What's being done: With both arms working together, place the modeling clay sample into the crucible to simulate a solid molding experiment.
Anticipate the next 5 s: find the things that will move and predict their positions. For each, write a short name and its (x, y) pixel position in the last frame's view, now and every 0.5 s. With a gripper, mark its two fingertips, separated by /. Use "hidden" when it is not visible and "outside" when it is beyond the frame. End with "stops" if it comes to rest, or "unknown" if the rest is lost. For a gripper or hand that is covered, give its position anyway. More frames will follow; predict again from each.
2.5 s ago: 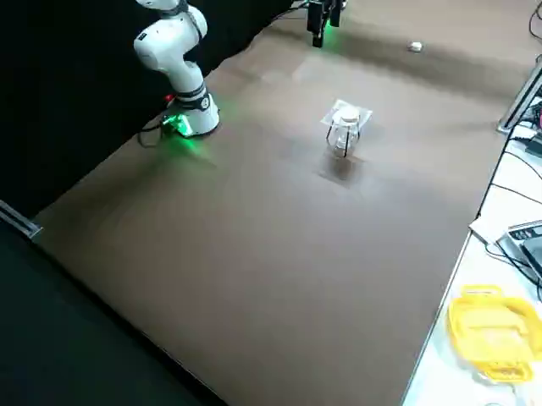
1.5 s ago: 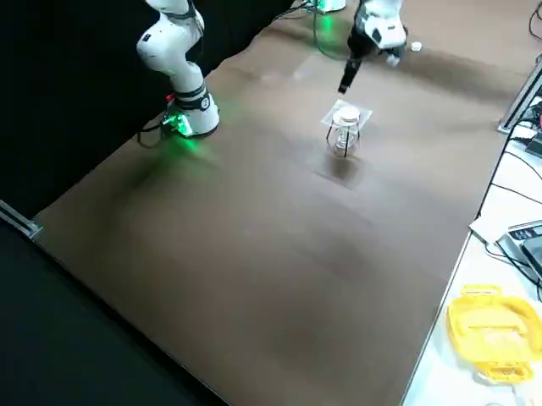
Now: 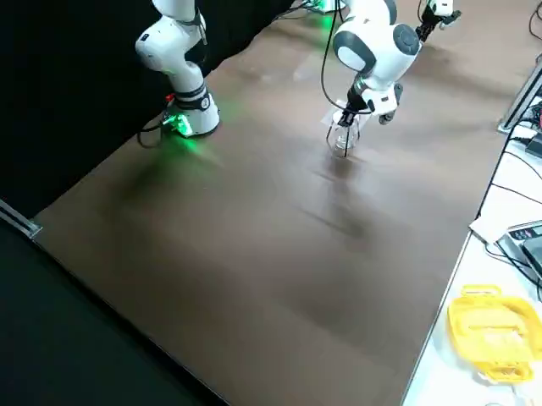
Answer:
white ceramic crucible: (349, 113) (349, 113) (348, 114) (347, 114) (349, 106) (351, 98) (360, 79) (373, 54) (378, 43) (379, 39) (381, 33)
robot's left gripper: (413, 48)/(422, 41) (412, 50)/(420, 43) (413, 50)/(418, 45) (413, 49)/(418, 46) (414, 49)/(417, 46) (424, 36)/(427, 34) (422, 25)/(425, 23) (416, 20)/(417, 18) (407, 16)/(407, 14) (402, 15)/(401, 13) (402, 16)/(400, 13)
robot's right gripper: (342, 124)/(345, 114) (342, 123)/(344, 116) (342, 122)/(344, 116) (342, 121)/(343, 117) (342, 119)/(343, 118) (344, 110)/(344, 108) (356, 74)/(356, 73) (369, 50)/(370, 49) (381, 44)/(382, 43) (382, 40)/(383, 40) (382, 32)/(383, 31)

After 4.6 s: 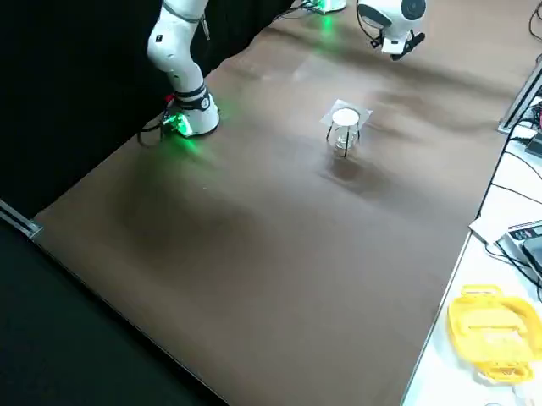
white ceramic crucible: (379, 38) (381, 32) (383, 26) (383, 26) (384, 25) (384, 25) (384, 25) (384, 25) (385, 26) (385, 33) (384, 55)
robot's left gripper: (402, 15)/(401, 13) (404, 17)/(401, 14) (407, 17)/(403, 14) (409, 15)/(405, 12) (405, 17)/(400, 13) (402, 22)/(398, 18) (402, 23)/(396, 17) (404, 25)/(396, 16) (410, 24)/(399, 12) (422, 8)/outside outside
robot's right gripper: (381, 40)/(382, 39) (384, 30)/(385, 29) (384, 26)/(385, 26) (383, 26)/(384, 25) (384, 26)/(385, 25) (386, 25)/(387, 24) (386, 25)/(387, 24) (386, 25)/(387, 24) (387, 25)/(387, 24) (390, 28)/(391, 27) (389, 55)/(390, 54)

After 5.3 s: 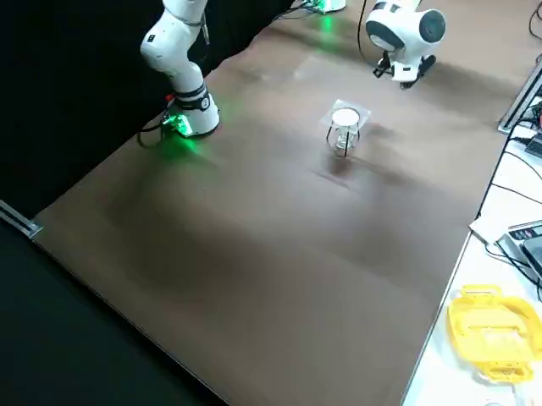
white ceramic crucible: (383, 66) (370, 87) (358, 108) (353, 117) (352, 117) (352, 117) (351, 118) (351, 118) (351, 118) (351, 116) (352, 113)
robot's right gripper: (381, 67)/(382, 66) (370, 93)/(371, 91) (353, 113)/(354, 112) (345, 117)/(346, 116) (347, 118)/(348, 117) (347, 118)/(347, 117) (345, 120)/(347, 117) (344, 123)/(348, 115) (344, 123)/(348, 115) stops

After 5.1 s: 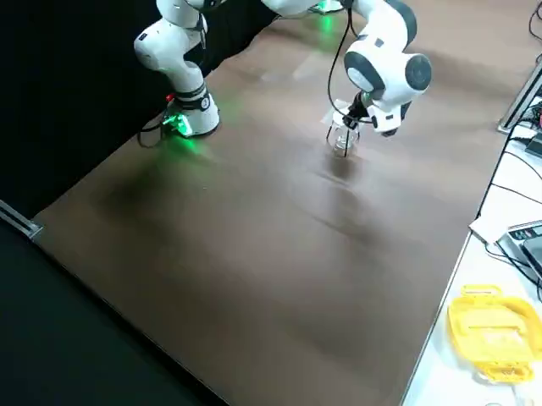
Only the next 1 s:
robot's right gripper: (347, 118)/(351, 109) (353, 105)/(359, 91) (344, 66)/(354, 41)

